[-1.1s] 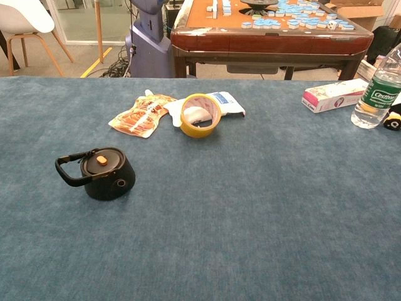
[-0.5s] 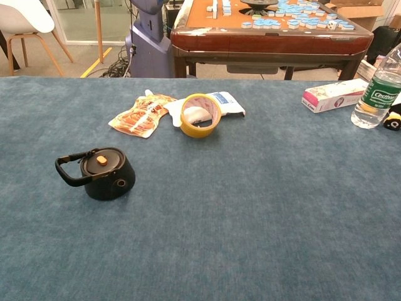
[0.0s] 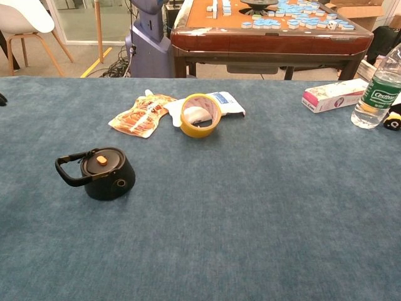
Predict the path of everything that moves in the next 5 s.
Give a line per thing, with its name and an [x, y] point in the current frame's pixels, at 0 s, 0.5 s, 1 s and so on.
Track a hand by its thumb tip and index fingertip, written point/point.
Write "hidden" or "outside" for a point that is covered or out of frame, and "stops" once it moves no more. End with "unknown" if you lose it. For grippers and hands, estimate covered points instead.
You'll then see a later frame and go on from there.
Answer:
black teapot: [105, 174] [105, 174] [105, 174] [105, 174] [105, 174] [105, 174] [103, 176] [102, 177] [102, 177] [101, 179] [99, 183]
left robot hand: [0, 163]/[6, 105] [17, 186]/[72, 140] [46, 190]/[82, 162] [49, 196]/[80, 172] [53, 199]/[80, 177] [56, 203]/[81, 182] [54, 209]/[78, 188] [54, 213]/[71, 194] [53, 219]/[70, 200] [60, 223]/[59, 208] [81, 216]/[51, 191]

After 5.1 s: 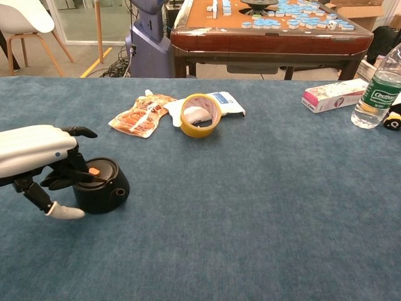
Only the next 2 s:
black teapot: [98, 184] [70, 194] [60, 172] [46, 161] [34, 156]
left robot hand: [84, 214]/[49, 188] [90, 182]/[28, 160] [74, 151]/[9, 137] [61, 136]/[1, 126] [53, 136]/[0, 126]

